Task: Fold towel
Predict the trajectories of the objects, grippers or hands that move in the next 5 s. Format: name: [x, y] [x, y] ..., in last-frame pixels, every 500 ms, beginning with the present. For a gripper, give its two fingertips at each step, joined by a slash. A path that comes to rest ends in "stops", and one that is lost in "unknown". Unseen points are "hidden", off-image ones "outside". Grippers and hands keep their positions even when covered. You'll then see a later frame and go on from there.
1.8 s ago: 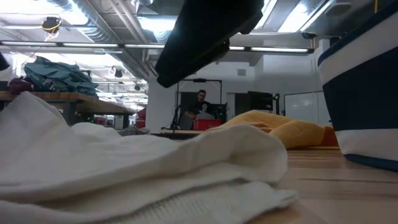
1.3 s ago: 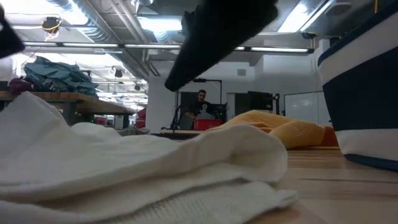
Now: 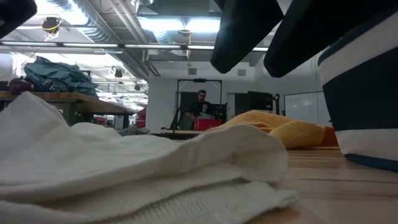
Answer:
white towel: [118, 171] [118, 171] [116, 172] [111, 162] [104, 143] [96, 124] [91, 117] [86, 116] [82, 116] [75, 108] [63, 108]
robot's right gripper: [262, 86]/[215, 80] [261, 90]/[214, 82] [284, 197]/[227, 165] outside/[215, 201] outside/[223, 213] [216, 171]/[214, 169] [170, 80]/[169, 80] [117, 64]/[117, 64] [99, 66]/[99, 66] [90, 64]/[90, 64] [85, 56]/[85, 56]

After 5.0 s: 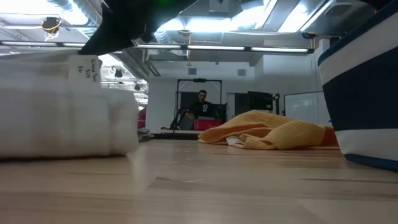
white towel: [63, 108] [57, 120] [56, 121] [55, 122] [55, 126] [57, 135] [61, 144] [66, 152] [68, 148] stops
robot's right gripper: [85, 56]/[85, 56] [85, 58]/[88, 58] [81, 58]/[89, 58] [66, 50]/[74, 53] [53, 96]/[63, 93] [62, 141]/[71, 133] [74, 164]/[82, 156] [57, 189]/[78, 172] [67, 85]/[88, 84] [37, 33]/[67, 52] outside

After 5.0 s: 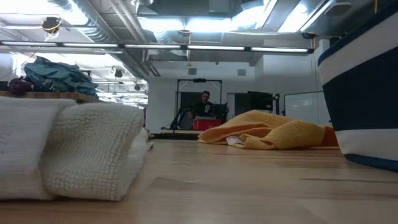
white towel: [68, 148] [68, 148] [68, 148] [68, 148] [68, 148] [68, 148] [68, 145] [68, 154] [72, 166] [75, 160] [77, 155]
robot's right gripper: outside outside outside outside outside outside outside/[34, 86] outside/[38, 153] outside/[16, 207] outside/[74, 196] [60, 218]/[81, 202]

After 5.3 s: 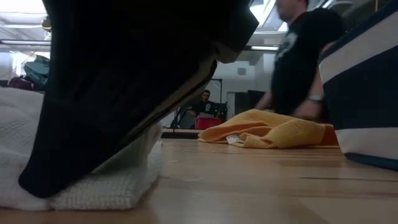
white towel: [77, 154] [73, 114] [71, 108] [69, 101] [69, 99] [73, 110] [66, 124] [66, 124] [66, 125] [67, 128] [70, 134]
robot's left gripper: outside outside outside outside outside [21, 78]/[23, 80] [27, 70]/[35, 75] [42, 73]/[47, 72] [58, 80]/[58, 80] [61, 115]/[61, 115] [58, 136]/[58, 136]
robot's right gripper: [63, 214]/[69, 209] [74, 84]/[75, 85] outside [94, 13]/[94, 13] [106, 38]/[107, 38] [116, 49]/[119, 51] [115, 54]/[132, 57] [100, 58]/[115, 61] [99, 76]/[101, 76] [106, 122]/[106, 122] [107, 137]/[108, 137]

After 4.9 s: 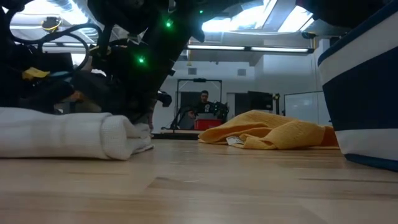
robot's left gripper: [57, 137]/[57, 138] [67, 98]/[67, 98] [53, 82]/[53, 82] [30, 124]/[30, 124] [47, 139]/[47, 139] [74, 86]/[75, 86] [34, 47]/[34, 47] [14, 48]/[13, 47] outside outside outside
robot's right gripper: [108, 138]/[108, 138] [97, 110]/[98, 110] [98, 87]/[99, 87] [113, 115]/[113, 115] [135, 147]/[136, 147] [133, 89]/[133, 89] [152, 78]/[152, 78] [154, 80]/[155, 80] [164, 81]/[179, 90] [144, 104]/[164, 113] [120, 125]/[145, 137]

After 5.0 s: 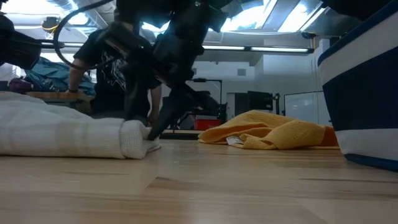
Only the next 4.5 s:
white towel: [71, 129] [71, 129] [71, 129] [71, 129] [72, 129] [72, 130] [73, 133] [83, 134] [90, 134] [92, 135]
robot's left gripper: outside outside [12, 107]/[26, 96] outside/[15, 113] [9, 91]/[21, 79] [27, 105]/[34, 98] [28, 128]/[39, 125] [37, 142]/[50, 141] [46, 152]/[60, 149] [45, 153]/[58, 150]
robot's right gripper: [122, 125]/[147, 137] [124, 125]/[148, 138] [128, 125]/[150, 137] [129, 125]/[150, 137] [128, 124]/[150, 136] [128, 125]/[150, 137] [128, 125]/[150, 137] [128, 125]/[150, 137] [138, 129]/[160, 139] [180, 135]/[201, 140]

